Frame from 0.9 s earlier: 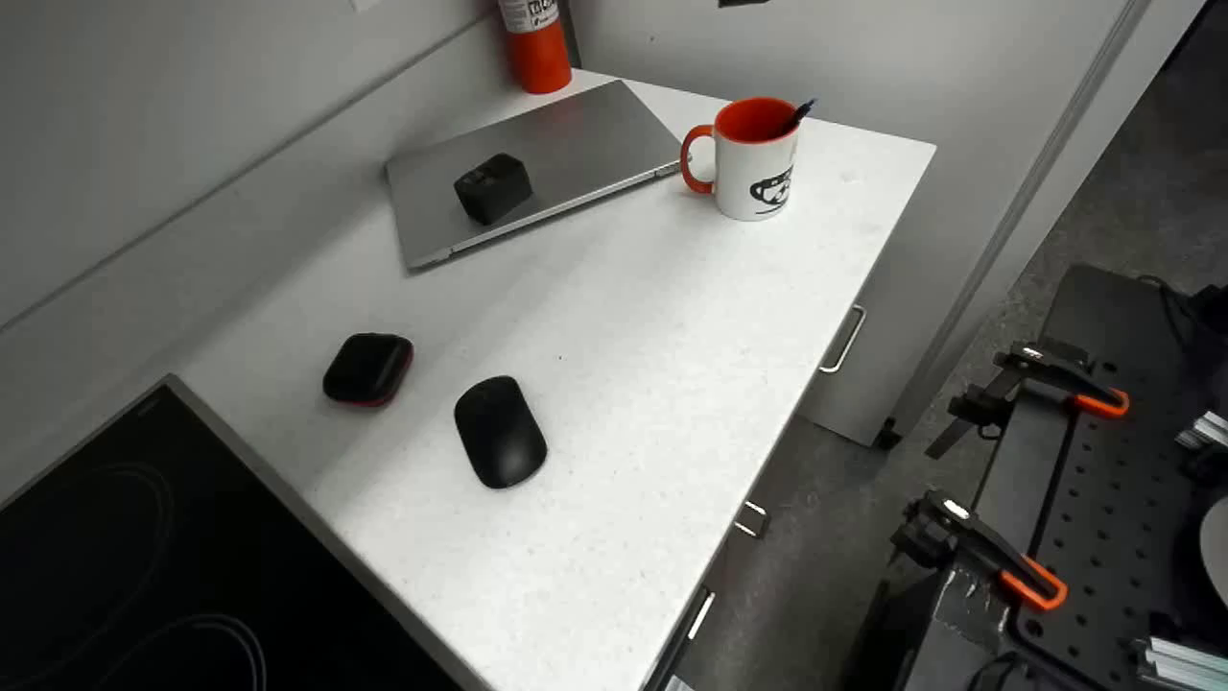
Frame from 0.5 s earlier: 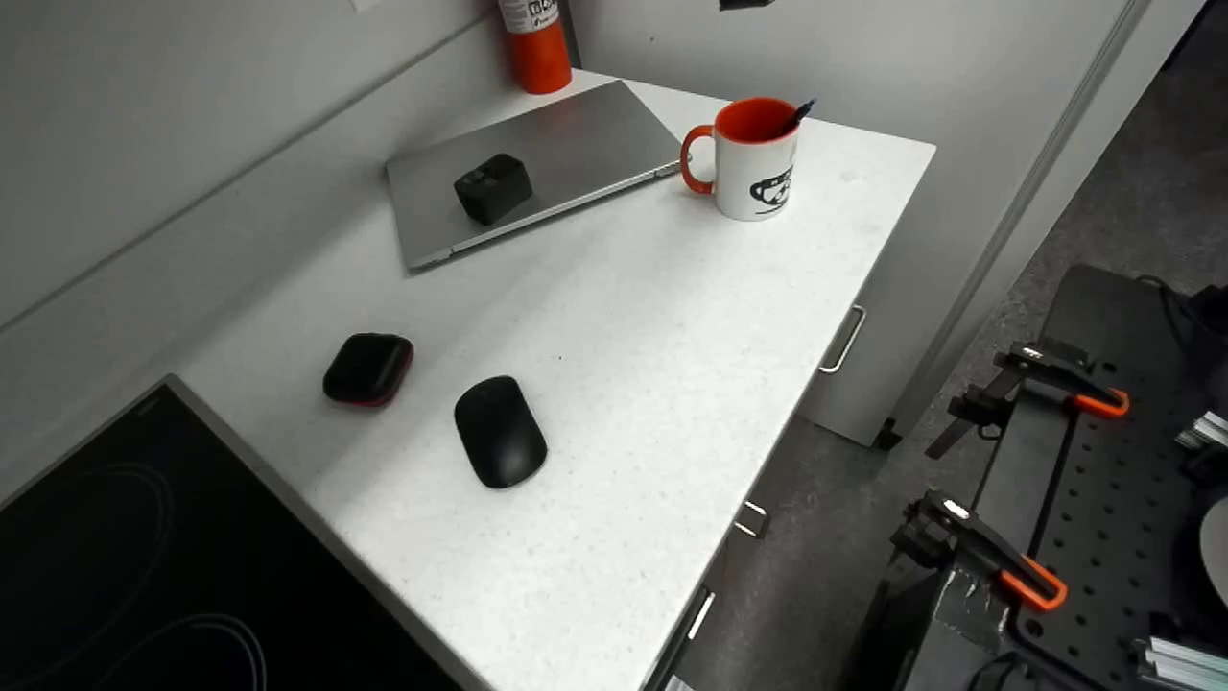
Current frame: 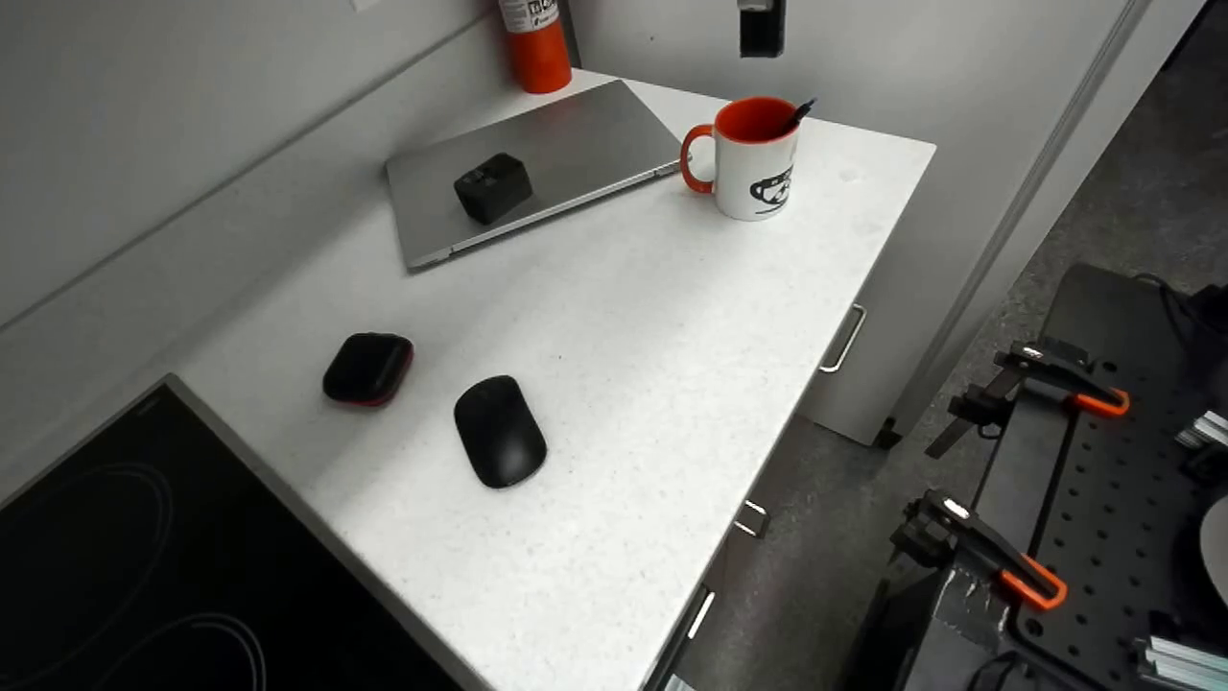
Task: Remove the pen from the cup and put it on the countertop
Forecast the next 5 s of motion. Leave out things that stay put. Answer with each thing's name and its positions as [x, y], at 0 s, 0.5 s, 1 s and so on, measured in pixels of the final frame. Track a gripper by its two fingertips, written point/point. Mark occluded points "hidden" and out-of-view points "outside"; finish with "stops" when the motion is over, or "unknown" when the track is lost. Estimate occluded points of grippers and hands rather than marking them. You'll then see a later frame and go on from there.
dark pen: [771, 148] [771, 148] [771, 148] [771, 148] [771, 148] [773, 145] [773, 106] [747, 22] [711, 72] [673, 157] [641, 230]
black robot gripper: [762, 54]/[825, 0] [798, 86]/[856, 36] [796, 92]/[854, 40] [795, 123]/[854, 76] [796, 131]/[836, 101] [810, 123]/[825, 114] [810, 81]/[820, 76] outside outside outside [693, 234]/[700, 227]

